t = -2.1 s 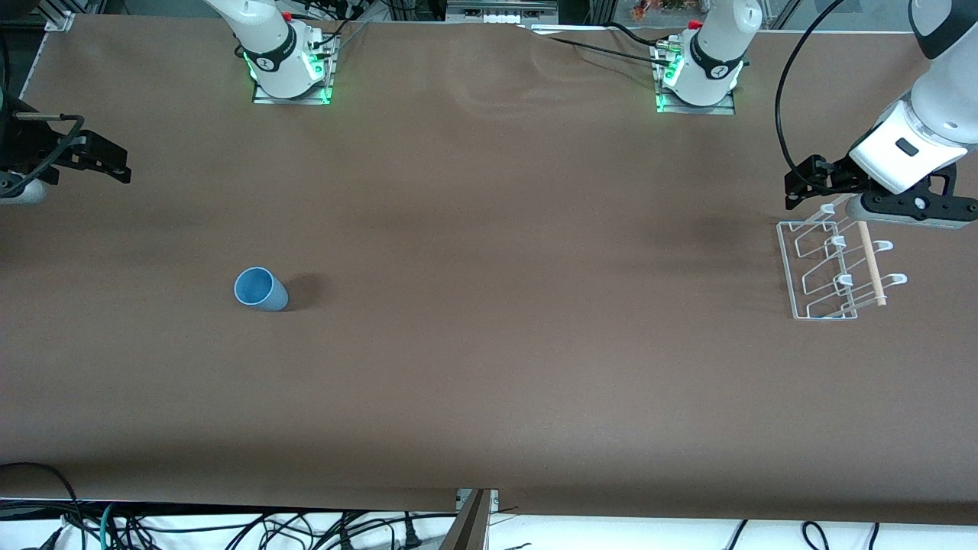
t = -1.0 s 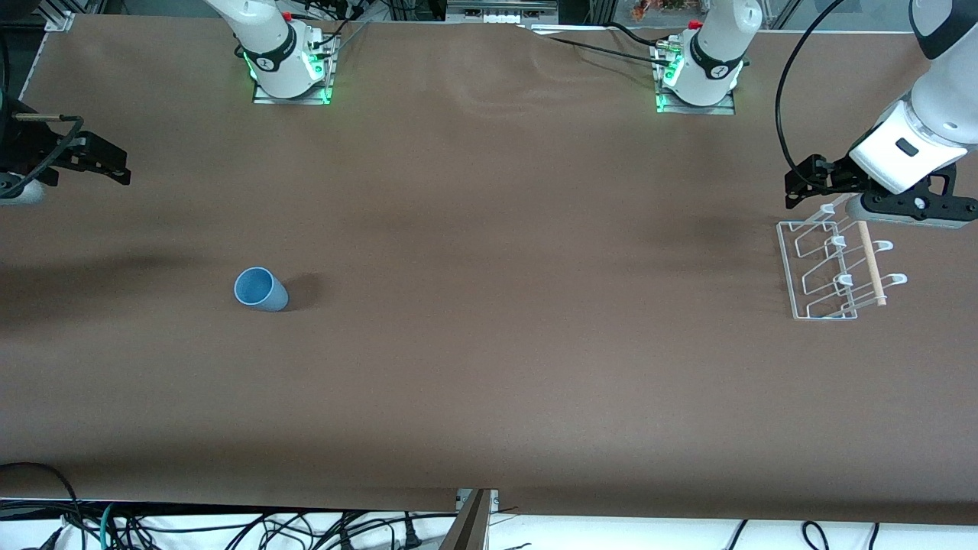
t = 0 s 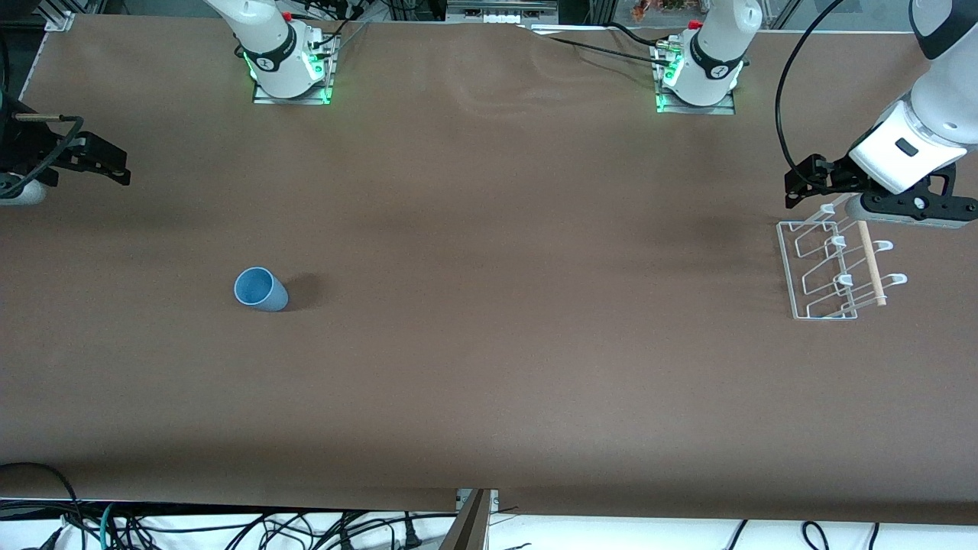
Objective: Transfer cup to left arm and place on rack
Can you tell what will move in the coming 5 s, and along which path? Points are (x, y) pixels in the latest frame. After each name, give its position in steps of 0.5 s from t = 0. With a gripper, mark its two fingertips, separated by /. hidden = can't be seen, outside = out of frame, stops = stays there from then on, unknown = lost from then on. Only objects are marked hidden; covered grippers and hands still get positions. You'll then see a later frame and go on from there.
blue cup: (261, 289) (261, 289) (261, 289) (261, 289) (261, 289) (261, 289) (261, 289) (262, 291) (289, 290) (368, 272) (446, 254)
robot's left gripper: (789, 203)/(850, 210) (789, 202)/(850, 209) (789, 202)/(850, 208) (789, 202)/(850, 208) (789, 202)/(850, 208) (789, 202)/(850, 208) (789, 202)/(850, 208) (789, 202)/(850, 208) (786, 201)/(847, 207) (745, 200)/(800, 213) (674, 193)/(708, 229)
robot's right gripper: (59, 180)/(125, 179) (63, 183)/(128, 182) (97, 216)/(157, 214) (144, 264)/(196, 261) (187, 287)/(233, 284) (208, 294)/(251, 290) (226, 292)/(254, 290) (241, 292)/(243, 292) (251, 294)/(253, 294) (333, 279)/(334, 279) (429, 258)/(430, 257)

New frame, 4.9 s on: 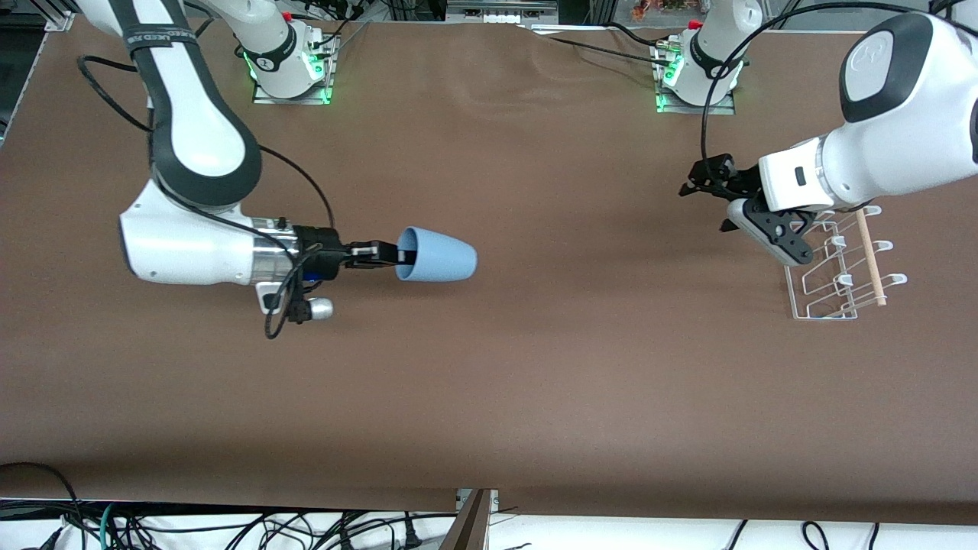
blue cup: (436, 255) (509, 246) (536, 236) (536, 237) (536, 239) hidden hidden hidden hidden hidden hidden
robot's left gripper: (682, 192)/(719, 225) (613, 199)/(638, 248) (570, 203)/(586, 259) (538, 218)/(550, 268) (537, 223)/(546, 266) (562, 219)/(570, 262) (684, 206)/(689, 246) (792, 192)/(805, 231) (858, 197)/(887, 228) (852, 195)/(890, 216) (849, 218)/(887, 238)
robot's right gripper: (417, 258)/(418, 258) (489, 251)/(491, 250) (515, 240)/(516, 240) (514, 242)/(515, 242) (513, 243)/(514, 243) (474, 265)/(493, 258) (377, 289)/(408, 277) (279, 291)/(320, 274) (190, 284)/(239, 270) (71, 226)/(135, 218) (41, 192)/(112, 186)

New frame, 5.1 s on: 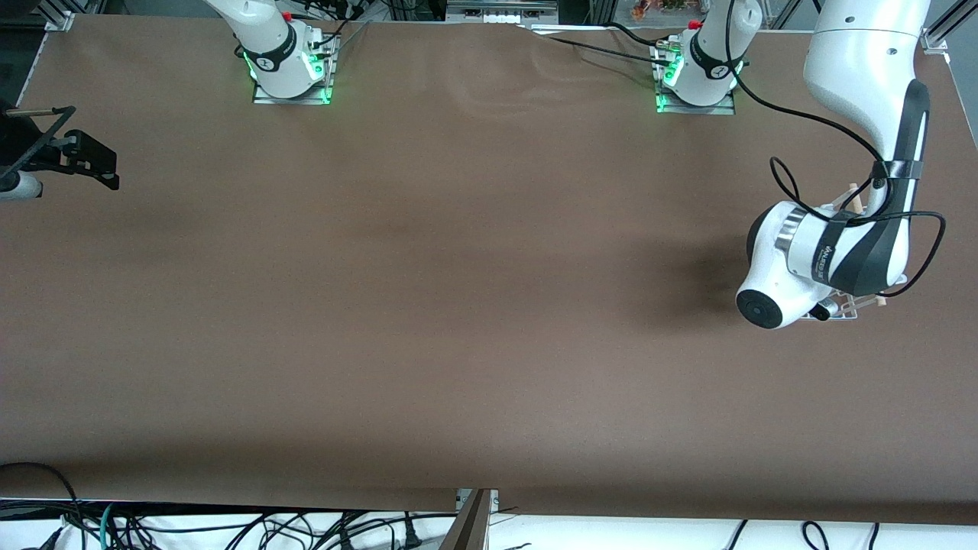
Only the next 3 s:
robot's left gripper: (849, 220)/(887, 240) (845, 228)/(883, 249) (848, 234)/(886, 254) (843, 235)/(891, 260) (797, 239)/(849, 259) (751, 221)/(809, 236) (780, 224)/(840, 233)

